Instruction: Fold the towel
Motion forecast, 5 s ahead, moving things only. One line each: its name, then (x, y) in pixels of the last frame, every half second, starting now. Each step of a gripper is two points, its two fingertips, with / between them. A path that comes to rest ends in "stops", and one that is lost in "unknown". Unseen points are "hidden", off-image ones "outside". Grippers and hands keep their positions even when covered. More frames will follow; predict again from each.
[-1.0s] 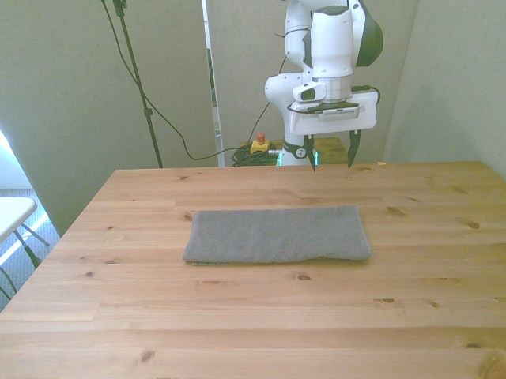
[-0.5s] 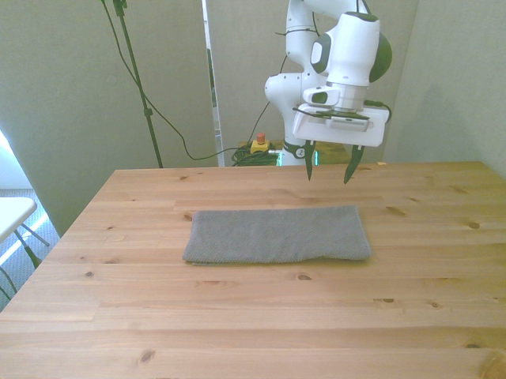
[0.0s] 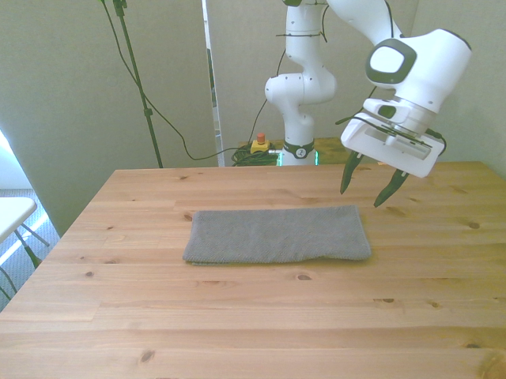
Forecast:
gray towel: (277, 235) (277, 235) (277, 235) (277, 235) (277, 235) (277, 235) (277, 235) (277, 234) (273, 233) (261, 231) (254, 227)
gripper: (344, 189)/(375, 201) (363, 197)/(387, 215) (365, 214)/(390, 232) (351, 219)/(376, 238) (334, 223)/(360, 242) (329, 226)/(359, 243) (336, 231)/(364, 245) (344, 235)/(361, 244) (343, 225)/(344, 226) (315, 205)/(315, 205) (313, 191)/(313, 191)

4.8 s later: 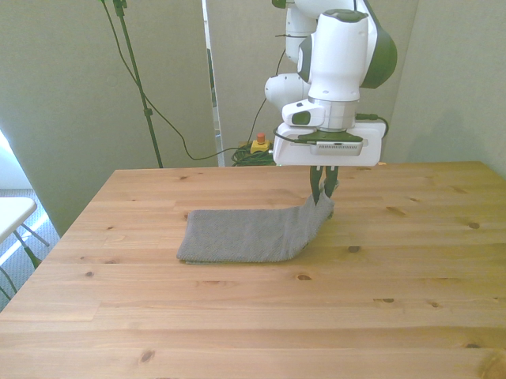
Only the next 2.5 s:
gray towel: (258, 230) (248, 223) (238, 216) (224, 221) (217, 227) (212, 232)
gripper: (319, 202)/(319, 202) (289, 184)/(289, 184) (255, 175)/(255, 175) (210, 194)/(210, 194) (192, 200)/(192, 200) (185, 197)/(192, 197)

